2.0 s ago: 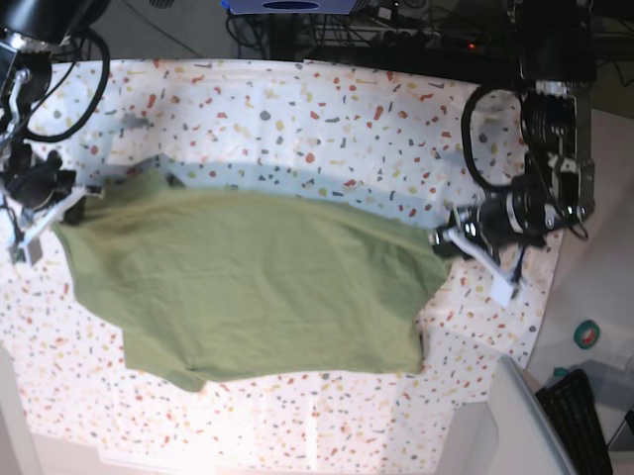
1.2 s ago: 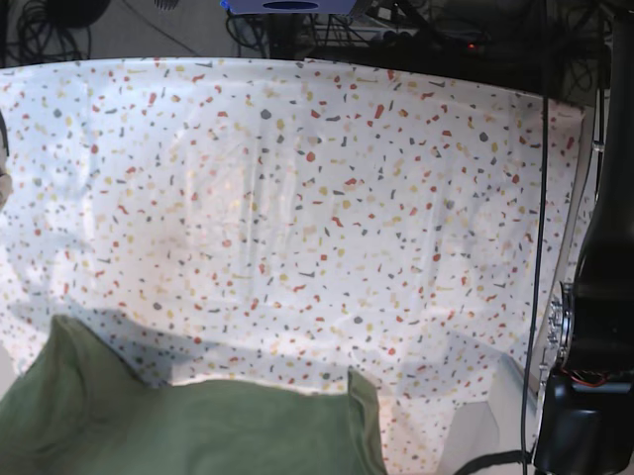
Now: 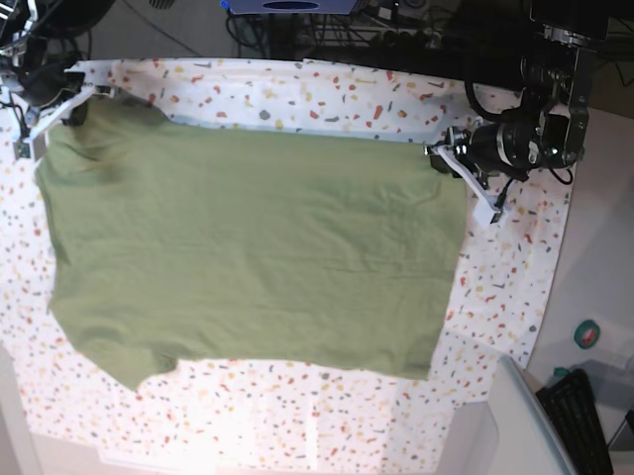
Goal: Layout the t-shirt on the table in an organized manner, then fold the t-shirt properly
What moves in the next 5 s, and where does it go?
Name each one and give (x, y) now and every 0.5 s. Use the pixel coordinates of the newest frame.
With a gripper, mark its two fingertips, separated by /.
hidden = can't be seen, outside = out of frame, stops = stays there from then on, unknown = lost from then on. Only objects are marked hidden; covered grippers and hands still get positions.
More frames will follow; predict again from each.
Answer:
green t-shirt: (246, 242) (246, 248) (247, 253) (248, 258) (249, 263) (253, 267) (255, 268) stops
robot's left gripper: (435, 163)/(433, 163) (436, 156)/(434, 156) (431, 202)/(429, 202) (433, 221)/(432, 221) (443, 244)/(441, 244) (447, 251)/(446, 252) (451, 250)/(449, 251) (484, 280)/(448, 301) (493, 199)/(464, 220) (483, 203)/(457, 227) (476, 224)/(457, 241)
robot's right gripper: (75, 127)/(74, 127) (71, 128)/(70, 127) (62, 196)/(62, 196) (86, 222)/(86, 222) (93, 254)/(92, 254) (113, 254)/(113, 254) (109, 247)/(108, 247) (64, 247)/(44, 242) (87, 153)/(74, 135) (85, 181)/(76, 162) (87, 187)/(77, 168)

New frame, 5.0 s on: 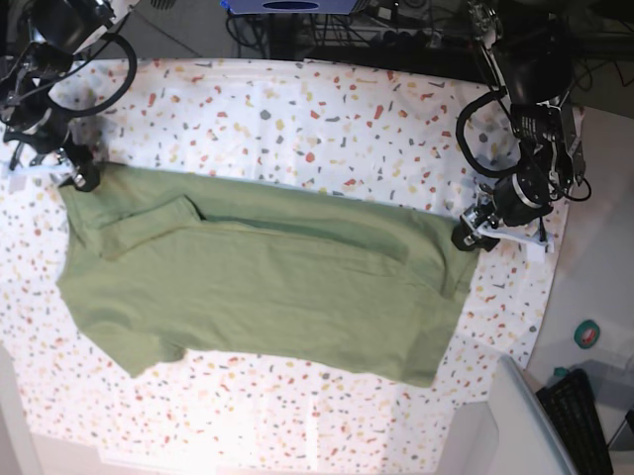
green t-shirt: (258, 270) (258, 270) (265, 234) (271, 198) (272, 188) stops
robot's left gripper: (476, 224)/(457, 241) (469, 231)/(468, 232) (485, 230)/(484, 231) (501, 142)/(500, 143) (500, 130)/(499, 131) (564, 120)/(547, 144) (554, 208)/(528, 224) (562, 216)/(536, 232) (560, 200)/(536, 216) (519, 260)/(487, 269) (487, 279)/(456, 288)
robot's right gripper: (87, 187)/(77, 168) (86, 178)/(85, 177) (58, 211)/(57, 210) (69, 124)/(68, 123) (75, 108)/(75, 107) (55, 108)/(41, 91) (57, 270)/(37, 260) (98, 291)/(72, 282) (122, 289)/(102, 287) (110, 288)/(109, 288) (111, 288)/(110, 288)

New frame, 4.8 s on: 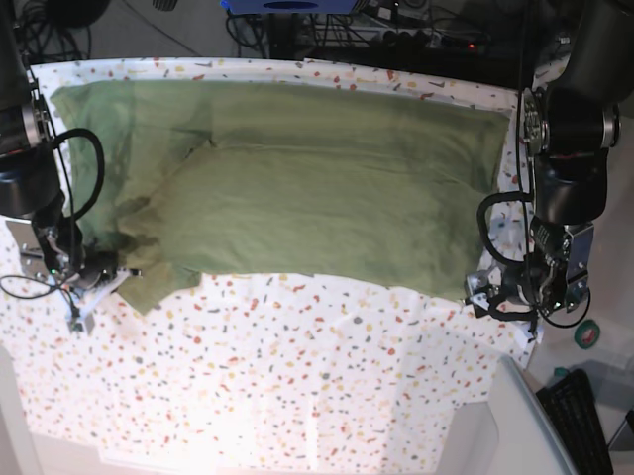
green t-shirt: (273, 185) (273, 185) (274, 185) (282, 185) (292, 181) (291, 170) (289, 165) (289, 167) (289, 167) (288, 172) (285, 185)
robot's left gripper: (499, 282)/(469, 292) (472, 279)/(441, 287) (454, 289)/(452, 289) (468, 288)/(466, 289) (481, 255)/(479, 256) (479, 231)/(477, 231) (495, 211)/(470, 215) (534, 245)/(496, 261) (506, 229)/(469, 239) (489, 238)/(485, 239) (490, 292)/(489, 293)
robot's right gripper: (111, 288)/(110, 288) (111, 288)/(110, 288) (110, 288)/(109, 288) (118, 307)/(117, 307) (100, 281)/(98, 281) (111, 226)/(109, 226) (112, 218)/(110, 218) (110, 221)/(109, 221) (111, 222)/(110, 221) (111, 222)/(110, 221) (98, 304)/(97, 303)

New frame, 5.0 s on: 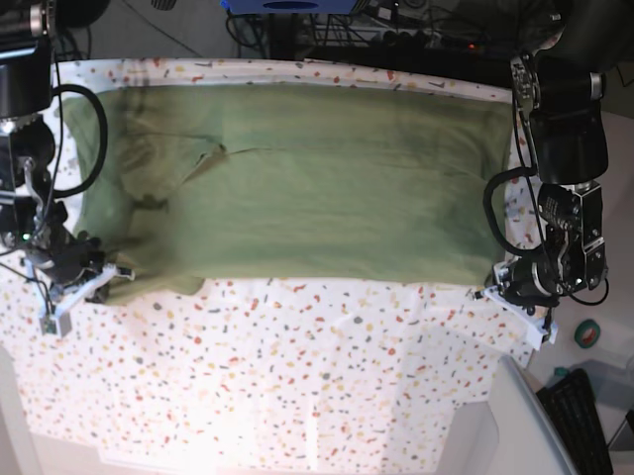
green t-shirt: (285, 185) (281, 200) (279, 188) (277, 176) (275, 164) (277, 156) (279, 148) (278, 144) stops
robot's left gripper: (490, 292)/(489, 293) (484, 285)/(482, 286) (491, 239)/(489, 239) (485, 214)/(483, 214) (486, 201)/(484, 201) (498, 198)/(497, 198) (494, 184)/(493, 183) (493, 171)/(491, 171) (485, 168)/(484, 167) (539, 226)/(504, 218) (464, 167)/(464, 167)
robot's right gripper: (98, 304)/(97, 303) (98, 291)/(97, 290) (83, 258)/(82, 258) (84, 231)/(83, 231) (89, 209)/(88, 209) (88, 196)/(87, 196) (84, 195)/(83, 194) (82, 167)/(81, 167) (81, 161)/(77, 160) (59, 176)/(45, 172) (78, 176)/(78, 175)

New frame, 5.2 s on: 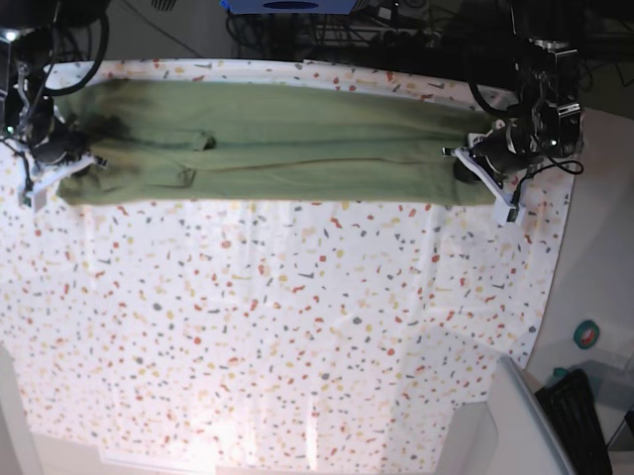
green t-shirt: (274, 143) (274, 147) (274, 151) (274, 153) (276, 156) (280, 161) (252, 158) stops
robot's left gripper: (459, 170)/(459, 170) (514, 215)/(514, 215) (517, 188)/(476, 193) (496, 179)/(459, 181) (491, 186)/(488, 186) (475, 193)/(471, 193) (353, 193)/(349, 193) (325, 192)/(321, 193) (325, 205)/(321, 205) (313, 202)/(309, 202) (319, 201)/(301, 203)
robot's right gripper: (80, 171)/(80, 170) (66, 227)/(65, 227) (69, 222)/(69, 222) (70, 217)/(70, 217) stops

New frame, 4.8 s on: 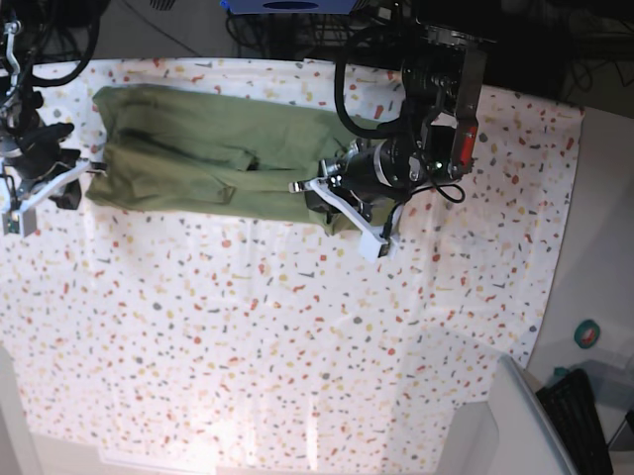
robot's left gripper: (313, 201)/(309, 202) (275, 189)/(238, 183) (443, 227)/(442, 227) (608, 148)/(608, 148) (604, 146)/(603, 146) (606, 132)/(606, 132) (607, 132)/(607, 132) (603, 133)/(603, 133) (501, 172)/(501, 173) (462, 193)/(461, 193) (442, 196)/(442, 196)
robot's right gripper: (70, 211)/(70, 211) (70, 216)/(70, 216) (147, 213)/(147, 213) (284, 156)/(257, 162) (295, 165)/(264, 171) (284, 157)/(283, 157) (291, 139)/(289, 140) (289, 148)/(266, 151) (102, 212)/(74, 200) (108, 172)/(85, 160) (141, 176)/(116, 166)

